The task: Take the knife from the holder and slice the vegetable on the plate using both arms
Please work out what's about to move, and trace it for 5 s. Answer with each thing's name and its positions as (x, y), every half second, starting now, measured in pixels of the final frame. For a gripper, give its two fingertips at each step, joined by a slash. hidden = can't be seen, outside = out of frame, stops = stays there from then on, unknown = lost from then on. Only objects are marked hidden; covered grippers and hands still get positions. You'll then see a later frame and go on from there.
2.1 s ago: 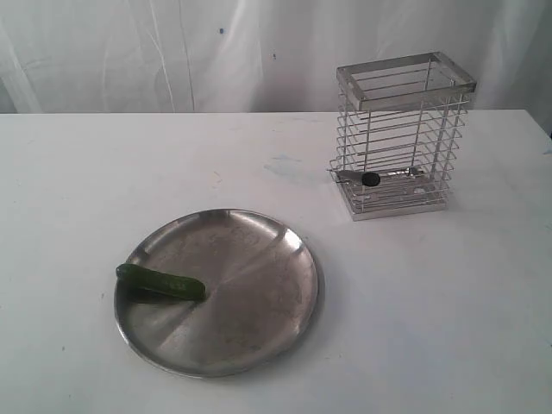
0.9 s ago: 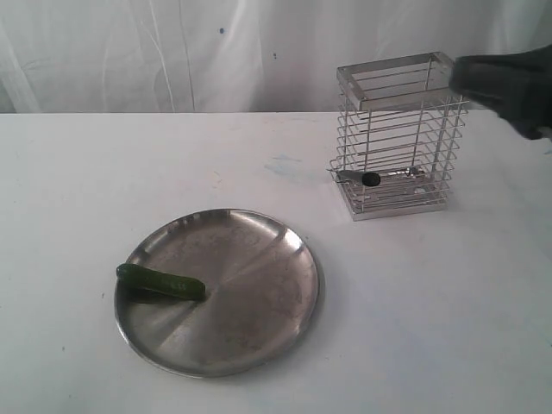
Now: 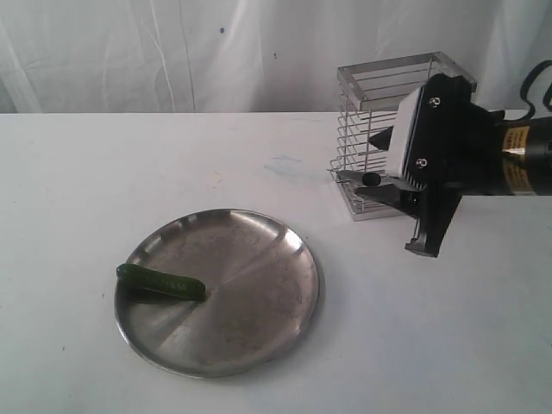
black knife: (355, 177) (355, 177) (355, 176) (355, 176) (355, 176) hidden hidden (354, 162) (353, 155) (352, 146) (353, 147)
robot's right gripper: (359, 192)/(372, 143) (366, 218)/(370, 170) (367, 211)/(371, 165) (365, 190)/(372, 143) (359, 202)/(362, 157) (355, 194)/(358, 151) (354, 191)/(356, 149) (353, 171)/(354, 155) (367, 108)/(378, 94) (357, 134)/(367, 121) (355, 147)/(365, 136)

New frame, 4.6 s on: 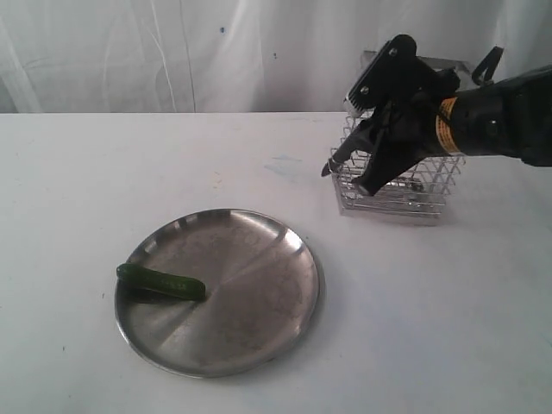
black knife: (352, 144) (353, 147) (354, 151) (350, 156) (351, 143) (328, 135) (299, 130) (281, 111) (276, 96) (272, 79) (266, 56)
wire knife holder: (405, 134) (401, 135) (395, 136) (387, 138) (383, 138) stops
robot's left gripper: outside outside outside outside outside outside outside outside outside outside (128, 167)/(147, 165)
robot's right gripper: (356, 141)/(366, 129) (355, 147)/(365, 136) (351, 149)/(363, 140) (355, 135)/(368, 128) (355, 122)/(369, 116) (377, 92)/(393, 85) (334, 83)/(349, 75) (324, 67)/(339, 61) (324, 38)/(339, 34) (324, 36)/(339, 33) outside

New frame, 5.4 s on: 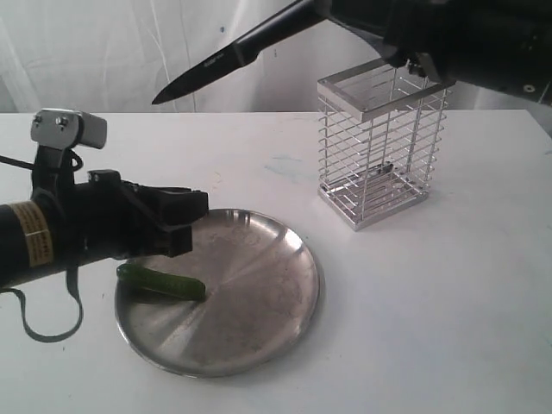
black knife: (261, 39) (258, 61) (254, 101) (256, 131) (298, 127) (301, 127) (298, 131) (297, 132) (294, 135) (295, 135) (307, 134)
green cucumber: (161, 282) (161, 282) (161, 282) (161, 282) (161, 282) (161, 282) (161, 282) hidden (161, 285) (165, 286) (191, 259)
robot's left gripper: (195, 203)/(215, 204) (205, 179)/(225, 178) (217, 138)/(237, 137) (217, 151)/(238, 152) (168, 179)/(193, 192) (128, 243)/(151, 277) (153, 269)/(147, 314) (174, 268)/(162, 307) (166, 261)/(158, 298) (164, 275)/(158, 303) (191, 264)/(208, 283)
robot's right gripper: outside (309, 16)/(322, 14) (288, 115)/(300, 107) (304, 141)/(317, 133) (320, 126)/(334, 120) (322, 125)/(336, 118) (319, 126)/(333, 120) (319, 127)/(333, 120) (316, 128)/(330, 122) (316, 128)/(330, 122) (327, 121)/(342, 115)

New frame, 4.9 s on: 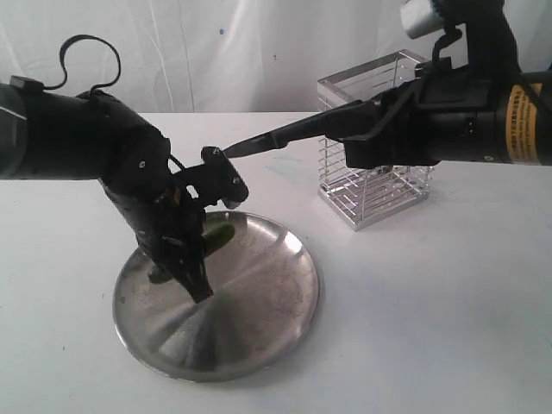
black knife: (304, 129) (320, 162) (310, 186) (293, 211) (294, 247) (295, 290) (290, 299) (283, 299) (277, 298) (273, 297) (270, 295)
green cucumber: (191, 254) (191, 297) (195, 312) stops
robot's left gripper: (186, 249)/(200, 270) (185, 302)/(204, 320) (160, 233)/(194, 265) (151, 216)/(187, 243) (151, 217)/(186, 243) (158, 212)/(193, 236) (160, 210)/(195, 234) (159, 211)/(195, 235) (154, 215)/(190, 240) (155, 216)/(190, 240) (186, 229)/(199, 237)
robot's right gripper: (325, 122)/(339, 117) (339, 158)/(353, 152) (327, 181)/(340, 174) (302, 200)/(315, 193) (308, 246)/(322, 242) (334, 322)/(347, 312) (336, 368)/(348, 358) (327, 360)/(338, 349) (324, 322)/(336, 314) (321, 333)/(333, 324) (315, 337)/(328, 328)

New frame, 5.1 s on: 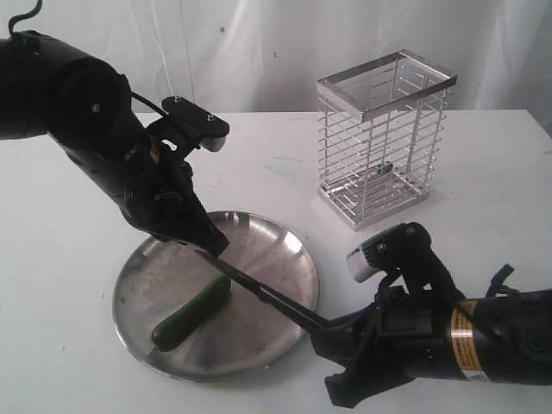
black knife: (269, 295) (271, 299) (273, 303) (274, 307) (275, 309) (275, 311) (274, 311) (272, 310) (268, 310) (265, 311) (264, 313)
robot's left gripper: (192, 235)/(196, 237) (202, 232)/(205, 233) (209, 236)/(212, 238) (238, 252)/(240, 253) (238, 255)/(241, 256) (241, 285)/(244, 287) (232, 258)/(235, 260) (222, 279)/(225, 280) (248, 279)/(250, 280) (247, 282)/(250, 283) (253, 291)/(255, 292)
robot's right gripper: (312, 342)/(325, 332) (315, 352)/(328, 342) (315, 352)/(328, 342) (315, 352)/(328, 342) (315, 352)/(328, 342) (318, 353)/(330, 343) (317, 353)/(330, 343) (319, 357)/(331, 347) (309, 362)/(321, 353) stops

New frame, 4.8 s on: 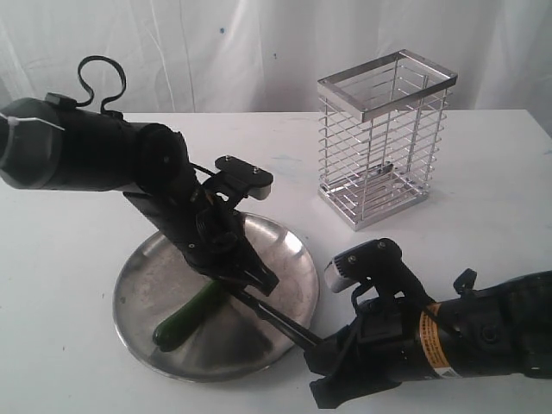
black knife: (265, 311) (263, 314) (263, 313) (264, 311) (266, 311) (270, 311) (274, 311) (278, 311) (273, 295) (264, 285) (261, 290)
green cucumber: (193, 314) (191, 317) (192, 316) (194, 315) (197, 313) (200, 309) (204, 306) (185, 284) (187, 290) (178, 299) (178, 299)
round steel plate: (216, 296) (214, 298) (215, 298) (216, 297) (218, 296) (219, 295) (221, 293) (203, 271) (203, 275) stops
robot's left gripper: (251, 281)/(254, 283) (248, 284)/(250, 286) (242, 267)/(244, 269) (237, 295)/(239, 296) (196, 287)/(214, 304) (190, 302)/(214, 324) (199, 305)/(217, 319) (179, 280)/(199, 289) (184, 285)/(202, 296) (170, 257)/(203, 277) (171, 256)/(203, 276)
robot's right gripper: (306, 362)/(319, 353) (305, 365)/(318, 356) (308, 365)/(320, 356) (311, 366)/(323, 356) (311, 360)/(324, 351) (311, 360)/(324, 351) (313, 366)/(326, 357) (317, 371)/(329, 362) (312, 346)/(324, 337) (300, 331)/(313, 323) (295, 336)/(307, 327)

